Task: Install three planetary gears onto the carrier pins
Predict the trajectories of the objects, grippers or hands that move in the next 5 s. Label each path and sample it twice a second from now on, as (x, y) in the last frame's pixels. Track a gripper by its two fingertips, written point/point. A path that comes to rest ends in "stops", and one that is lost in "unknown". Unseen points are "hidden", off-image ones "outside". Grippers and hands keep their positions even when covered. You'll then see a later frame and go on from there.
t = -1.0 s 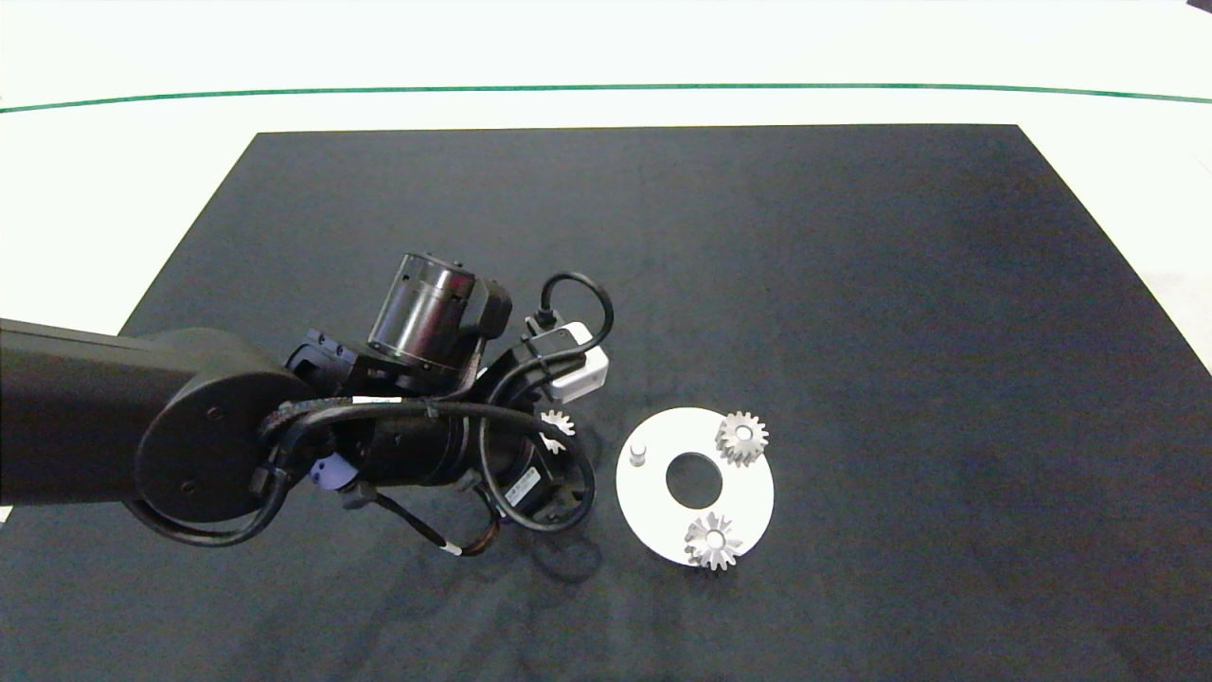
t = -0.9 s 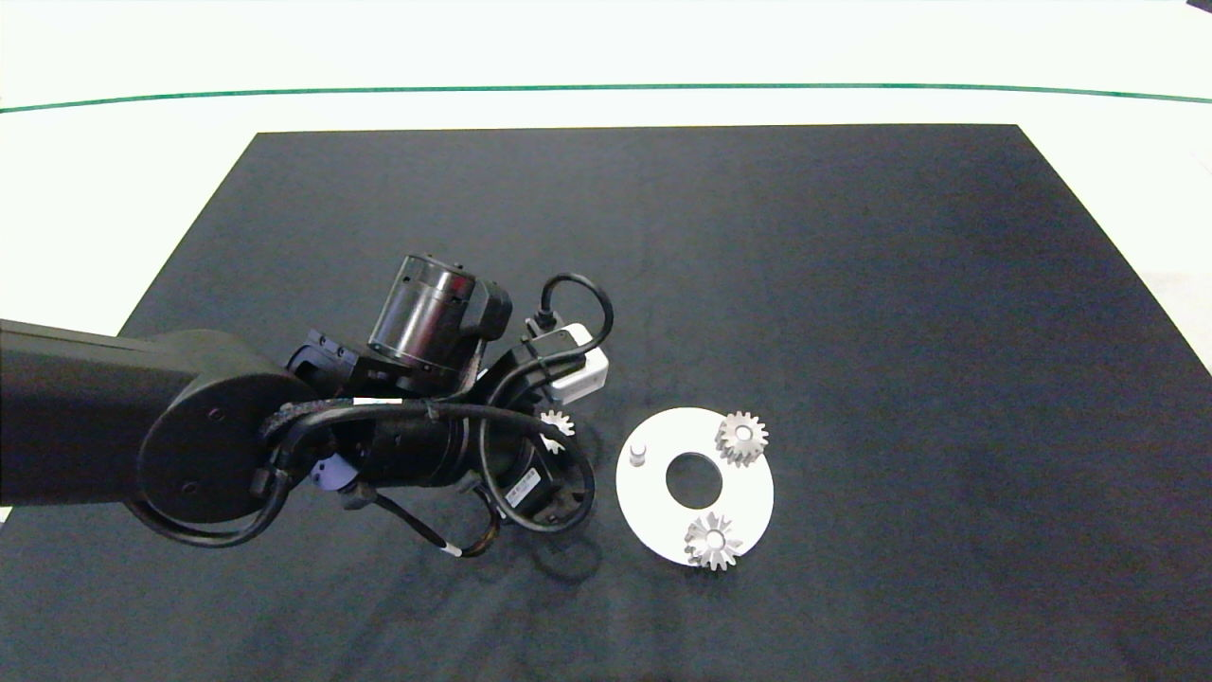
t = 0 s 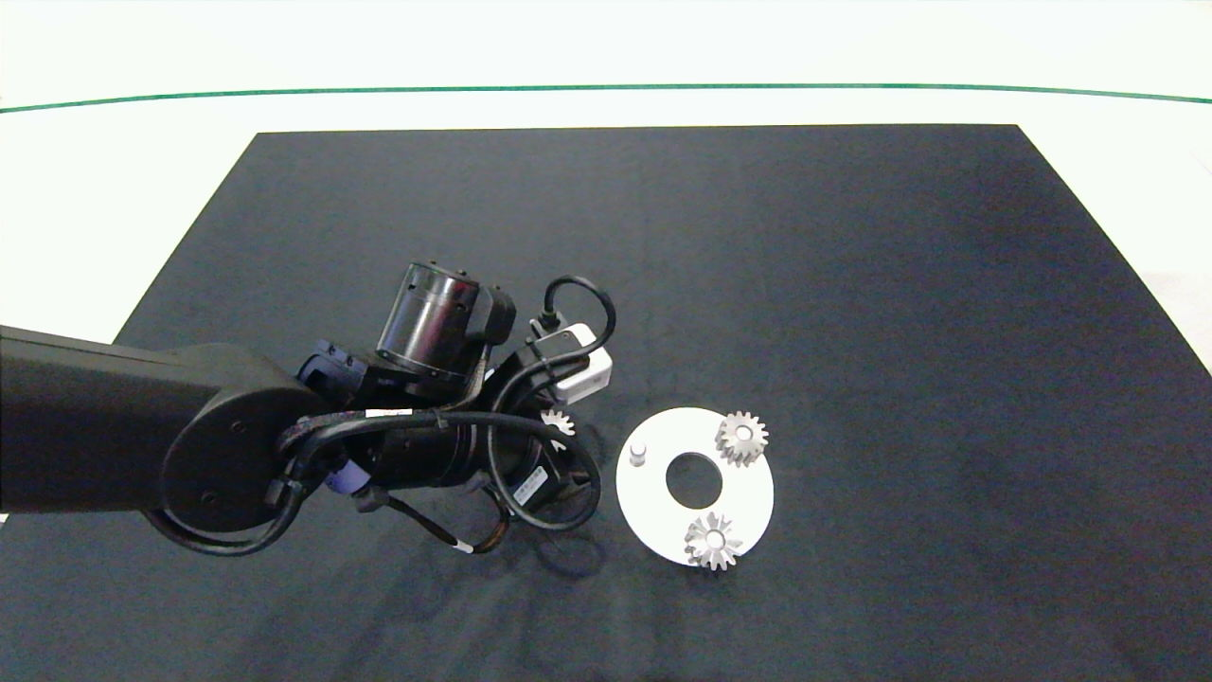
small white planetary gear: (553, 430) (553, 431) (559, 440) (565, 442) (566, 443) (568, 443) (602, 444) (627, 446) (636, 445) stops
black robot gripper: (523, 404)/(585, 475) (535, 414)/(579, 465) (546, 425)/(574, 459) (551, 427)/(578, 461) (553, 428)/(579, 462) (553, 426)/(581, 463) (587, 426)/(618, 467) (612, 427)/(643, 469) (621, 427)/(651, 467) stops

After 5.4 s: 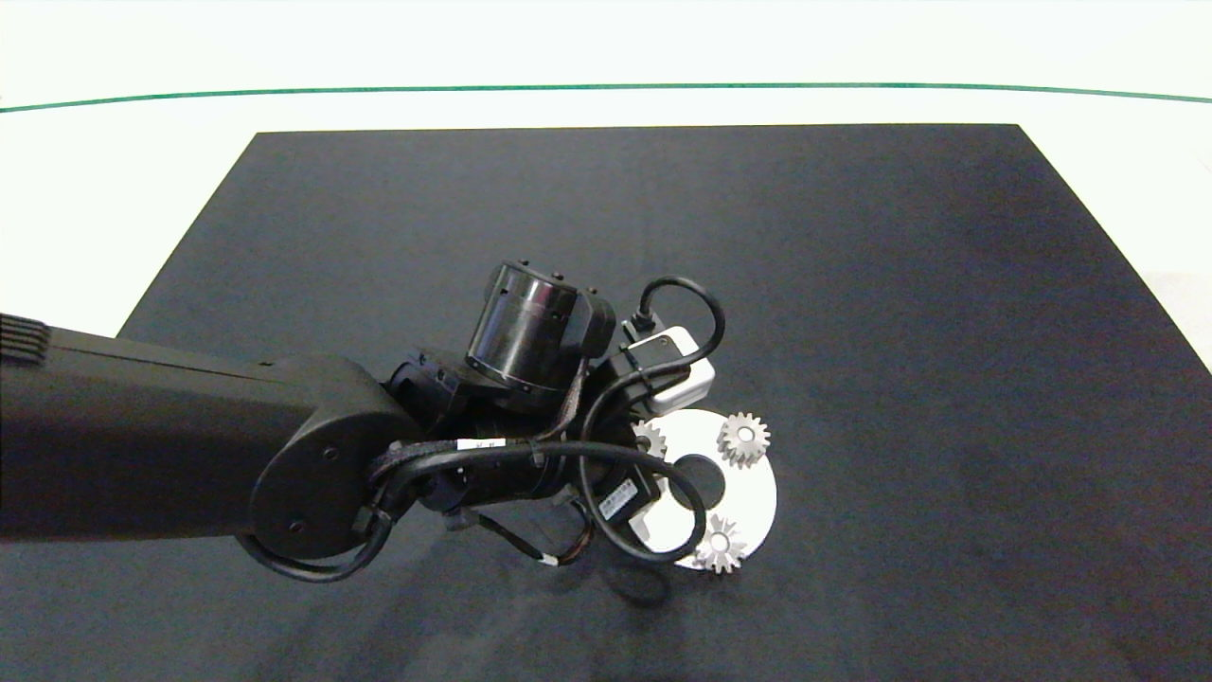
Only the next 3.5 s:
black robot gripper: (629, 428)/(657, 466) (625, 435)/(656, 473) (602, 421)/(672, 498) (353, 398)/(436, 471) (104, 376)/(200, 445) outside outside outside

